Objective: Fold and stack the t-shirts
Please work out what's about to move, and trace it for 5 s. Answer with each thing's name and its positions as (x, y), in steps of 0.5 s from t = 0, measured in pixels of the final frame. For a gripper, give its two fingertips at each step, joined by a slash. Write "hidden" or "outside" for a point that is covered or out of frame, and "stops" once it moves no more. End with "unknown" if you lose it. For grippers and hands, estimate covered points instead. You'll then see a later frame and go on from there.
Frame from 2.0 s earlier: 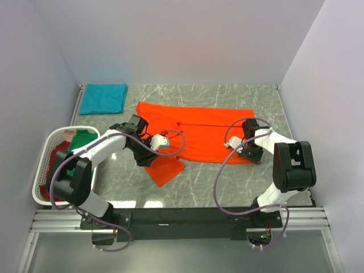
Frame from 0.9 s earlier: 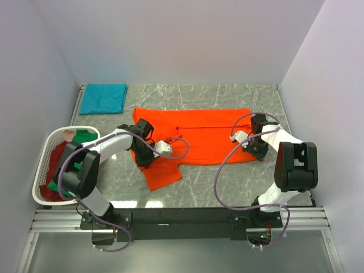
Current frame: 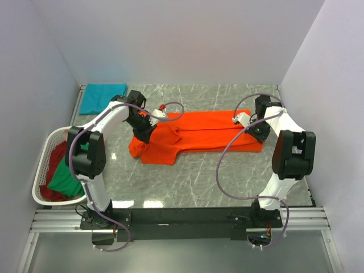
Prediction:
robot's left gripper: (149, 143)/(149, 143) (150, 134)/(150, 134) (151, 131)/(151, 131) (146, 130)/(149, 133) (143, 130)/(147, 131) (146, 128)/(151, 129) (147, 130)/(150, 130) (149, 130)/(149, 130) (146, 132)/(150, 132) (147, 133)/(148, 133) (150, 127)/(150, 127)
robot's right gripper: (261, 143)/(261, 143) (259, 134)/(259, 134) (257, 130)/(257, 130) (254, 132)/(256, 129) (200, 123)/(202, 120) (179, 128)/(182, 124) (176, 137)/(180, 134) (177, 137)/(177, 137) stops

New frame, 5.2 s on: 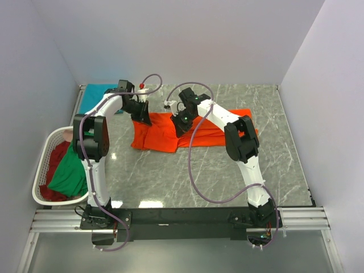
robot's left gripper: (151, 125)/(151, 125) (151, 126)/(152, 126) (146, 127)/(150, 127) (144, 144)/(149, 144) (136, 138)/(141, 138) (129, 141)/(137, 142) (130, 144)/(137, 144) (134, 144)/(139, 144) (136, 145)/(136, 145) (133, 151)/(133, 151) (136, 142)/(142, 143)
robot's right gripper: (178, 137)/(178, 137) (179, 134)/(179, 134) (180, 130)/(183, 128) (176, 140)/(179, 139) (221, 130)/(225, 130) (254, 137)/(262, 139) (255, 140)/(260, 142) (255, 140)/(258, 141) (258, 142)/(258, 142) (260, 145)/(260, 145) (241, 125)/(246, 126)

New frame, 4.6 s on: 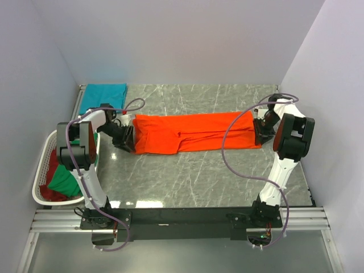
robot's left gripper: (131, 151)/(135, 151) (141, 148)/(145, 148) (145, 151)/(150, 150) (143, 152)/(150, 151) (145, 152)/(150, 151) (148, 151)/(150, 151) (150, 150)/(150, 150) (152, 135)/(152, 135) (152, 123)/(152, 123) (146, 117)/(150, 116) (149, 130)/(153, 129)
robot's right gripper: (256, 144)/(260, 145) (221, 126)/(226, 127) (179, 140)/(184, 141) (170, 147)/(177, 148) (171, 152)/(177, 154) (172, 155)/(178, 156) (174, 157)/(174, 157) (172, 136)/(172, 136) (174, 130)/(174, 130) (178, 123)/(180, 125) (205, 122)/(207, 122)

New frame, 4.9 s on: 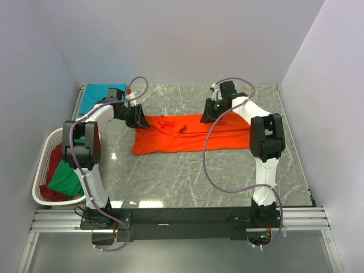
orange t-shirt: (195, 133) (196, 134) (193, 137) (188, 140) (186, 150) (183, 162) stops
robot's left gripper: (147, 128)/(150, 127) (153, 136)/(157, 136) (156, 105)/(161, 106) (157, 101)/(160, 101) (158, 117)/(161, 117) (169, 118)/(173, 118) (161, 110)/(166, 110) (170, 123)/(174, 123) (169, 124)/(173, 125) stops
robot's right gripper: (200, 122)/(203, 123) (224, 132)/(227, 131) (210, 167)/(211, 166) (211, 145)/(212, 145) (202, 172)/(202, 172) (196, 150)/(198, 149) (197, 114)/(201, 115) (194, 116)/(201, 118) (197, 122)/(200, 123) (199, 122)/(202, 123) (198, 121)/(200, 121)

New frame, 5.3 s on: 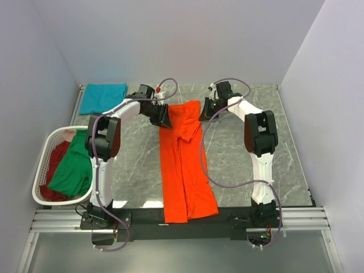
orange t-shirt: (184, 163) (184, 163) (184, 163) (184, 163) (184, 163) (185, 158) (183, 151) (182, 149) (182, 142) (180, 135) (179, 133)
robot's left gripper: (168, 128)/(172, 128) (165, 129)/(169, 129) (153, 123)/(157, 122) (152, 126)/(156, 125) (168, 129)/(171, 128) (170, 132)/(172, 131) (161, 117)/(165, 117) (165, 141)/(169, 140) (168, 136)/(171, 134) (164, 126)/(169, 124) (152, 91)/(162, 97)
robot's right gripper: (200, 120)/(200, 120) (201, 119)/(201, 119) (181, 122)/(181, 122) (174, 131)/(179, 130) (195, 119)/(197, 119) (190, 128)/(194, 129) (195, 115)/(200, 117) (189, 137)/(193, 139) (189, 133)/(192, 135) (191, 119)/(195, 121) (202, 86)/(214, 79)

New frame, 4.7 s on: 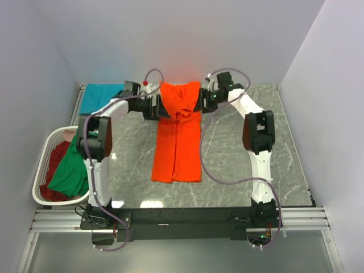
orange t-shirt: (179, 133) (179, 133) (179, 133) (179, 133) (179, 133) (179, 133) (179, 133) (179, 129) (180, 123) (180, 118) (180, 118)
robot's left gripper: (161, 119)/(170, 117) (150, 80)/(160, 90) (157, 154)/(156, 170) (159, 178)/(157, 187) (158, 176)/(157, 183) (157, 180)/(157, 180) (156, 185)/(156, 185) (158, 162)/(158, 162) (163, 134)/(163, 134) (165, 118)/(165, 118) (162, 115)/(162, 118)
robot's right gripper: (194, 111)/(201, 112) (200, 90)/(209, 75) (193, 177)/(193, 161) (195, 182)/(194, 173) (194, 185)/(192, 178) (193, 180)/(193, 180) (196, 186)/(196, 186) (197, 167)/(197, 167) (198, 139)/(198, 139) (196, 121)/(196, 121) (197, 120)/(197, 113)

